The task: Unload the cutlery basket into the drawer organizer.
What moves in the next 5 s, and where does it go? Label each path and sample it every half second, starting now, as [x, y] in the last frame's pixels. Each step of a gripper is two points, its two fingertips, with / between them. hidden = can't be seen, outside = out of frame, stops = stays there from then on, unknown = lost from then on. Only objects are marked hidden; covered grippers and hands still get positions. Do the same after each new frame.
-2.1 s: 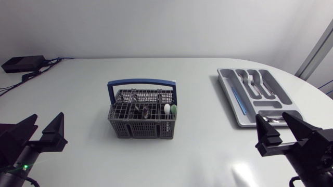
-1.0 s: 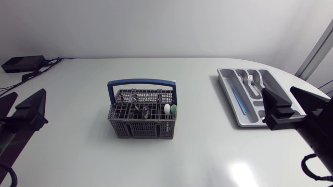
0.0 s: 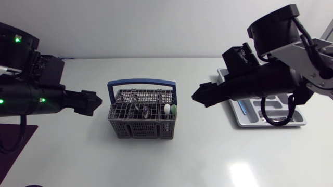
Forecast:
green plastic spoon: [172, 117] [172, 117] [172, 117] [172, 117] [173, 113] [175, 102] [196, 87] [244, 87] [276, 98] [280, 110] [277, 115]
robot's left gripper: [78, 101]/[104, 106] [97, 99]/[119, 106] [109, 102]/[130, 111] [113, 107]/[133, 117] [114, 110]/[133, 120] [115, 110]/[134, 121] [115, 111]/[134, 122] [116, 113]/[136, 124] [120, 115]/[139, 127] [124, 111]/[145, 121] [123, 100]/[140, 111]
robot's right gripper: [190, 99]/[210, 94] [177, 111]/[189, 108] [173, 114]/[180, 112] [170, 113]/[176, 111] [172, 111]/[172, 111] [173, 99]/[173, 99] [194, 73]/[194, 73] [251, 83]/[251, 83] [276, 96]/[276, 96] [271, 108]/[280, 106] [261, 99]/[285, 92]

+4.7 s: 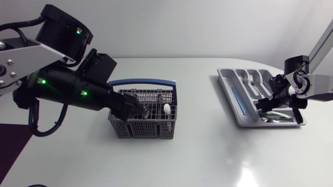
metal teaspoon: [146, 117] [146, 117] [146, 117] [146, 117] [146, 117] hidden hidden hidden [146, 105] [156, 116] [166, 128]
robot's left gripper: [125, 107]/[145, 117] [122, 100]/[139, 113] [130, 96]/[145, 108] [136, 103]/[149, 111] [139, 111]/[149, 116] [141, 115]/[152, 119] [143, 117]/[154, 122] [145, 115]/[156, 119] [141, 101]/[141, 101] [144, 102]/[144, 102] [165, 140]/[165, 140]
robot's right gripper: [264, 108]/[282, 103] [257, 93]/[282, 84] [228, 99]/[251, 87] [219, 104]/[242, 92] [217, 110]/[240, 97] [217, 112]/[239, 99] [217, 114]/[239, 101] [218, 116]/[240, 103] [219, 113]/[243, 100] [205, 113]/[225, 92] [186, 148]/[195, 116]

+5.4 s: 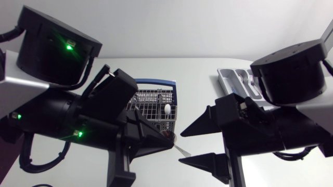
metal teaspoon: [174, 143] [176, 144] [176, 152] [197, 145] [240, 116] [265, 104] [274, 116] [275, 119] [275, 119] hidden hidden
robot's left gripper: [171, 151]/[171, 152] [173, 151]/[173, 152] [170, 141]/[170, 141] [133, 91]/[152, 92] [129, 100]/[150, 90] [122, 103]/[144, 93] [123, 112]/[146, 105] [125, 114]/[149, 108] [124, 121]/[146, 110] [126, 120]/[148, 106] [134, 119]/[145, 113]
robot's right gripper: [178, 164]/[181, 137] [175, 153]/[175, 150] [173, 157]/[173, 157] [197, 150]/[197, 150] [242, 118]/[242, 118] [268, 106]/[268, 106] [279, 112]/[280, 110] [281, 109]/[288, 94] [252, 111]/[266, 94] [231, 115]/[247, 99] [222, 122]/[238, 107]

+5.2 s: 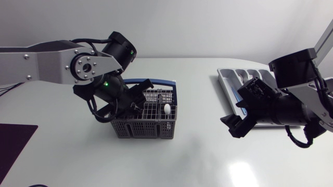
metal teaspoon: [139, 115] [139, 115] [139, 115] [139, 113] [139, 104] [136, 98] [147, 108] [166, 133] [178, 150] [182, 151] [189, 151]
robot's left gripper: [135, 116]/[143, 112] [137, 112]/[142, 109] [139, 110]/[140, 110] [138, 110]/[139, 110] [140, 105]/[140, 105] [132, 98]/[132, 98] [141, 103]/[141, 103] [170, 142]/[170, 142] [177, 153]/[177, 154] [177, 154]/[177, 154] [167, 125]/[188, 121]
robot's right gripper: [220, 122]/[237, 107] [218, 124]/[234, 109] [217, 125]/[234, 109] [216, 128]/[233, 112] [215, 129]/[231, 113] [214, 129]/[230, 112] [208, 128]/[224, 109] [196, 155]/[203, 123] [179, 166]/[183, 140] [178, 154]/[179, 150] [182, 158]/[182, 158]

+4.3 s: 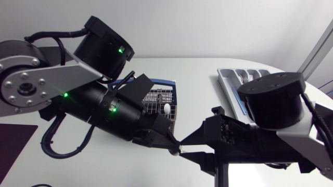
metal teaspoon: [178, 150] [186, 151] [207, 141] [246, 122] [274, 110] [278, 112] [272, 116] [272, 116] [272, 116] hidden hidden
robot's left gripper: [177, 154]/[177, 154] [174, 147]/[181, 148] [159, 103]/[182, 90] [150, 110]/[176, 105] [150, 112]/[175, 108] [149, 113]/[174, 110] [147, 117]/[172, 115] [145, 111]/[169, 115] [147, 109]/[168, 118] [154, 110]/[172, 120] [159, 112]/[174, 120]
robot's right gripper: [178, 156]/[180, 146] [178, 154]/[179, 153] [202, 150]/[202, 150] [244, 124]/[244, 124] [273, 113]/[273, 113] [281, 114]/[282, 113] [281, 119]/[290, 103] [264, 117]/[276, 97] [233, 125]/[245, 104] [213, 126]/[226, 106] [207, 125]/[220, 106]

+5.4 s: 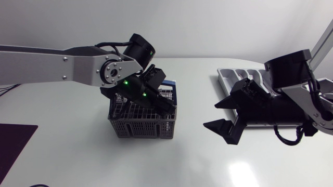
white plastic spoon: [167, 117] [167, 117] [167, 117] [166, 111] [164, 100] [169, 107] [175, 120] [181, 133] [183, 137] [184, 140] [188, 144]
robot's left gripper: [163, 112]/[173, 117] [166, 113]/[170, 116] [169, 114]/[169, 115] [166, 108]/[166, 108] [165, 97]/[166, 97] [159, 96]/[159, 97] [171, 124]/[172, 125] [181, 135]/[181, 136] [183, 137]/[183, 137] [183, 138]/[183, 139] [166, 94]/[189, 106]
robot's right gripper: [203, 127]/[215, 108] [201, 127]/[214, 107] [201, 128]/[213, 109] [199, 129]/[212, 109] [199, 131]/[211, 111] [203, 131]/[216, 108] [197, 147]/[203, 116] [181, 164]/[182, 132] [178, 150]/[178, 138] [178, 145]/[178, 144] [186, 147]/[186, 147]

